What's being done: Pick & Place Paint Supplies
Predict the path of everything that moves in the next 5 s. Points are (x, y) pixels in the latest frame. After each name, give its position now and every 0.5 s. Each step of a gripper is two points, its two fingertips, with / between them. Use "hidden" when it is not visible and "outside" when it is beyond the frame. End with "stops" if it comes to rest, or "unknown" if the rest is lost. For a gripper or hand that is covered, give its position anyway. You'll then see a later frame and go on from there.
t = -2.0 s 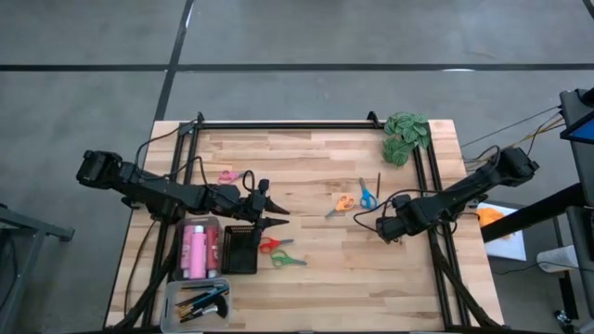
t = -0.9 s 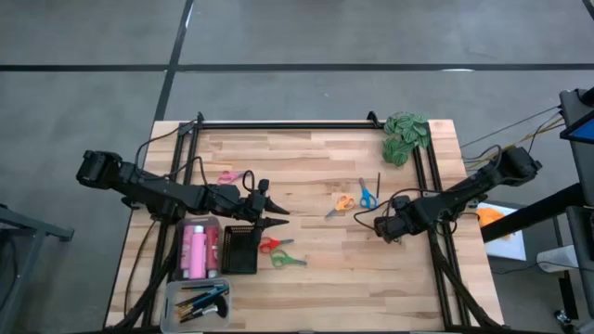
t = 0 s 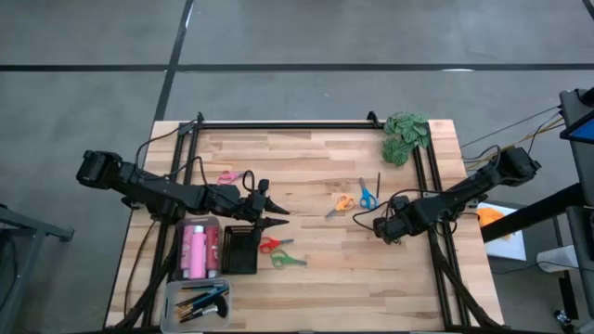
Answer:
thin black paintbrush: (383, 216) (374, 212) (346, 208) (332, 227) (307, 226) (298, 225) (294, 223) stops
robot's right gripper: (395, 226)/(396, 226) (382, 220)/(382, 220) (349, 212)/(349, 211) (330, 227)/(331, 226) (306, 226)/(306, 225) (297, 223)/(297, 222) (293, 220)/(294, 220) stops

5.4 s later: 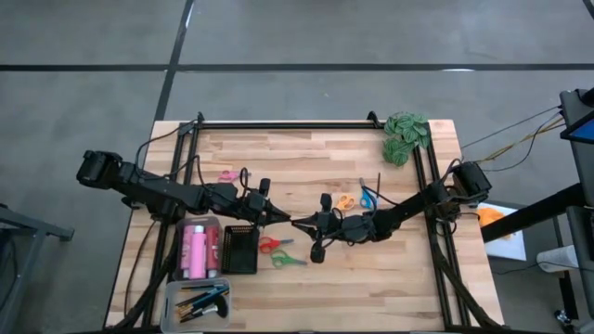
thin black paintbrush: (293, 223) (293, 223) (293, 223) (292, 222) (290, 221) (290, 221) (290, 221) (290, 221) (289, 221) (261, 232) (219, 274)
robot's left gripper: (290, 219)/(290, 219) (290, 219)/(290, 219) (290, 219)/(290, 220) (290, 219)/(290, 220) (290, 219)/(290, 219) (290, 219)/(290, 219) (290, 219)/(290, 219) (290, 219)/(290, 219) (289, 218)/(289, 219) (264, 230)/(264, 231) (230, 269)/(230, 269)
robot's right gripper: (292, 222)/(292, 222) (292, 222)/(292, 222) (291, 225)/(292, 224) (291, 225)/(291, 225) (290, 231)/(292, 219) (292, 231)/(295, 216) (314, 235)/(317, 219) (323, 238)/(325, 221) stops

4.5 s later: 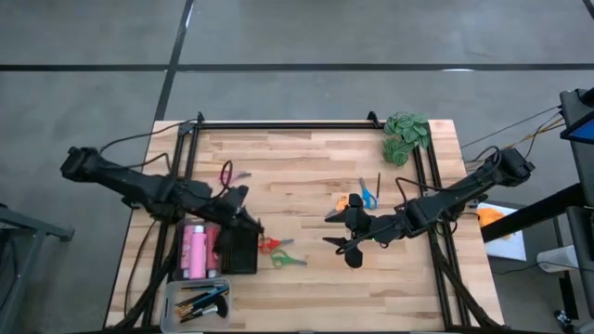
thin black paintbrush: (261, 232) (219, 274) (194, 299) hidden (191, 300) stops
robot's left gripper: (264, 230)/(264, 231) (230, 269)/(230, 269) (201, 290)/(201, 290) (205, 292)/(205, 292) (205, 290)/(206, 293) (205, 290)/(207, 294) (213, 288)/(215, 292) (219, 274)/(221, 278) (255, 239)/(256, 248) (294, 230)/(294, 241) (295, 224)/(293, 234)

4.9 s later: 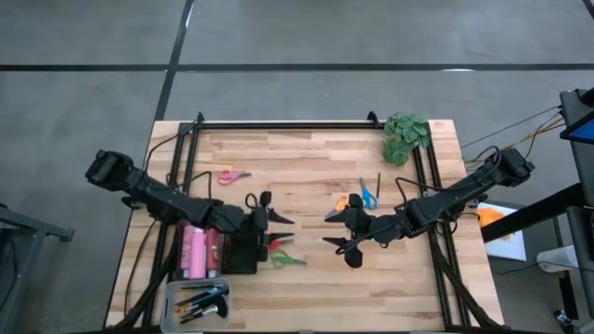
robot's right gripper: (323, 238)/(325, 222) (323, 238)/(325, 222) (323, 238)/(325, 222) (323, 239)/(324, 222) (332, 208)/(342, 198) (358, 183)/(372, 179) (372, 183)/(386, 180) (372, 186)/(386, 184) (369, 182)/(382, 181) (371, 187)/(384, 187) (374, 186)/(381, 186)

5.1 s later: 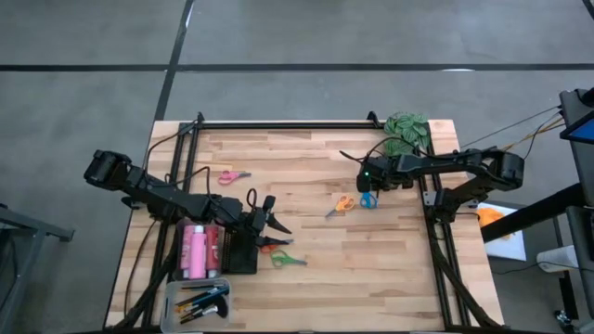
thin brown paintbrush: (379, 186) (380, 187) (380, 186) (371, 183) (337, 188) (318, 207) (300, 225) (291, 231) (287, 229) stops
robot's right gripper: (375, 185)/(380, 185) (377, 184)/(378, 184) (377, 182)/(377, 182) (369, 178)/(369, 178) (336, 186)/(336, 186) (323, 231)/(323, 230) (297, 233)/(297, 232) (292, 231)/(292, 230) (286, 227)/(286, 226) (282, 229)/(282, 229) (282, 230)/(282, 229)

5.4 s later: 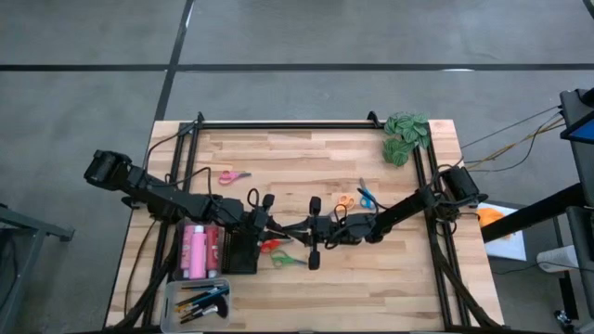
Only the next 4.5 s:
thin brown paintbrush: (283, 231) (283, 231) (283, 231) (283, 233) (283, 233) (283, 233) (283, 233) (283, 233) (255, 250) (220, 272)
robot's left gripper: (290, 236)/(290, 237) (290, 236)/(290, 237) (290, 236)/(290, 237) (290, 236)/(290, 237) (290, 236)/(290, 237) (290, 236)/(290, 237) (290, 236)/(290, 237) (290, 236)/(290, 236) (286, 234)/(286, 235) (251, 253)/(251, 254)
robot's right gripper: (282, 229)/(282, 229) (282, 230)/(282, 229) (282, 231)/(282, 227) (282, 236)/(283, 221) (284, 237)/(285, 223) (305, 230)/(306, 217) (328, 231)/(327, 216) stops

